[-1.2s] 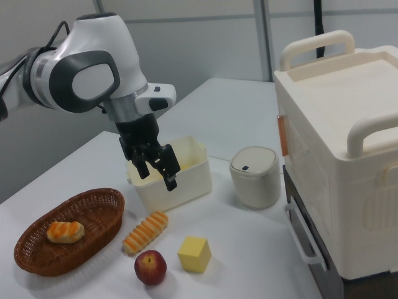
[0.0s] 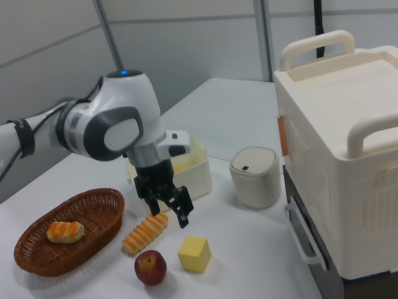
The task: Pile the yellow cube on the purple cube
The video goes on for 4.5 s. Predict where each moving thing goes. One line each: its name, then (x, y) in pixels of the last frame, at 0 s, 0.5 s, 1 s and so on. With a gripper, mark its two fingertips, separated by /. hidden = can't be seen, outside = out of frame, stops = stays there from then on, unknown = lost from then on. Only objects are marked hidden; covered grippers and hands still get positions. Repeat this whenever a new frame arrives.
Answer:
yellow cube: (195, 254) (196, 255) (198, 256) (203, 249) hidden hidden hidden hidden hidden hidden
gripper: (185, 226)/(159, 215) (200, 253)/(173, 242) (212, 268)/(185, 258) (210, 261)/(194, 255) (227, 272)/(211, 264) outside outside outside outside (248, 248)/(219, 232)

